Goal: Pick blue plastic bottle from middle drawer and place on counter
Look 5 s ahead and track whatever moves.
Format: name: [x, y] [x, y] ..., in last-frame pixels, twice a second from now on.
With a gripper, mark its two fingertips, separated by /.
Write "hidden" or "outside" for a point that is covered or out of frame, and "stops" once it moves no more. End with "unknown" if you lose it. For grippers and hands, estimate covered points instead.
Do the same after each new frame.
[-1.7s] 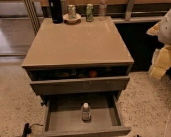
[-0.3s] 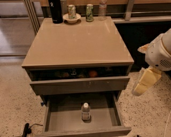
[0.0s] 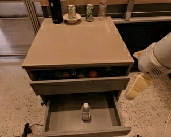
white robot gripper with yellow fingers: [128, 98]/[133, 55] [122, 103]/[129, 61] [117, 108]/[125, 69] [113, 114]/[121, 76] [108, 119]/[116, 84] [104, 122]/[110, 89] [101, 125]/[107, 93] [100, 126]/[105, 95] [98, 128]/[103, 98] [94, 127]/[99, 97] [90, 126]/[95, 97]

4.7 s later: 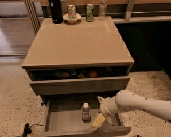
clear plastic bottle with white cap: [86, 112] [86, 112] [86, 112] [86, 112] [86, 112] [86, 112] [85, 113] [85, 113] [85, 113] [85, 110] [86, 108]
white robot gripper with yellow fingers: [93, 127]/[98, 97] [89, 126]/[93, 97] [86, 124]/[89, 96] [83, 124]/[86, 96] [83, 125]/[86, 97] [82, 120]/[83, 103] [82, 117]/[82, 107] [82, 117]/[82, 107] [81, 116]/[82, 107] [81, 114]/[82, 104] [81, 110]/[82, 100]

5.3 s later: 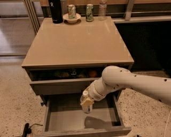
clear plastic bottle with white cap: [86, 103] [86, 100] [85, 95] [83, 88] [84, 80] [86, 71] [90, 62] [95, 53] [96, 47] [95, 43] [95, 43]
white robot gripper with yellow fingers: [81, 105]/[82, 94] [80, 102]/[82, 92] [79, 97]/[80, 87] [76, 90]/[78, 80] [76, 81]/[78, 71] [78, 72]/[80, 62] [83, 62]/[84, 52] [87, 52]/[88, 43] [88, 45]/[90, 37] [88, 42]/[89, 34] [88, 42]/[89, 34]

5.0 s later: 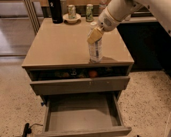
clear plastic bottle with white cap: [95, 43] [95, 41] [94, 37] [92, 33] [89, 33] [84, 42] stops
white robot gripper with yellow fingers: [88, 42]/[89, 34] [88, 39]/[89, 32] [87, 35]/[88, 27] [84, 31]/[86, 23] [82, 30]/[83, 23] [78, 40]/[79, 32] [77, 40]/[79, 33] [77, 41]/[79, 33] [77, 41]/[79, 33] [77, 41]/[79, 33] [77, 44]/[80, 31]

